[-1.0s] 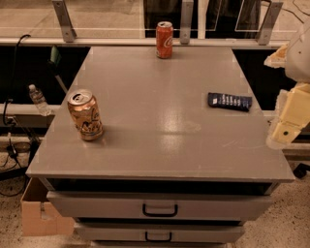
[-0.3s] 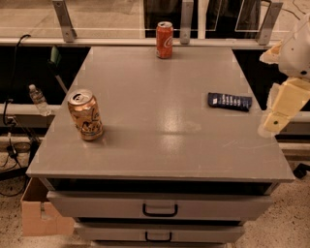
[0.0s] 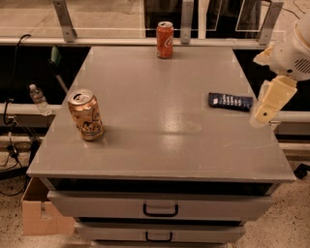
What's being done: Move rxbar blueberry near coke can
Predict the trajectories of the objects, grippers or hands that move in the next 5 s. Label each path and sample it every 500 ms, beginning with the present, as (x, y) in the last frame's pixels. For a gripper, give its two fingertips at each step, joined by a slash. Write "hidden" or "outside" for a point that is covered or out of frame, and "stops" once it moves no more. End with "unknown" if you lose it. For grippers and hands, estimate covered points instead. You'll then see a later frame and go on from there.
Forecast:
dark blue rxbar blueberry bar: (230, 102) (230, 102) (230, 102) (231, 101) (231, 100) (232, 95) (234, 82) (236, 70) (234, 64) (218, 53) (201, 42)
robot gripper: (256, 124)/(255, 61) (244, 115)/(248, 65) (235, 115)/(242, 75) (233, 111)/(238, 81) (230, 107)/(234, 86) (229, 100)/(232, 85) (232, 88)/(234, 73) (234, 77)/(236, 60) (232, 71)/(235, 54) (215, 59)/(218, 44) (196, 46)/(200, 34)

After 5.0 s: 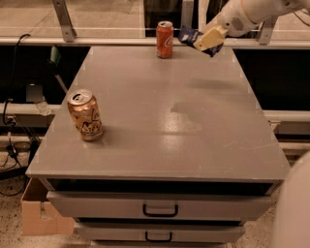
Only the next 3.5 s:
dark blue rxbar blueberry bar: (201, 42) (197, 47) (193, 52) (190, 54) (188, 55) (188, 65) stops
robot gripper: (196, 46)/(200, 34) (192, 51)/(196, 39) (188, 55)/(192, 45) (185, 56)/(190, 46) (183, 58)/(187, 47) (181, 58)/(193, 41) (181, 57)/(198, 38) (208, 53)/(225, 34)

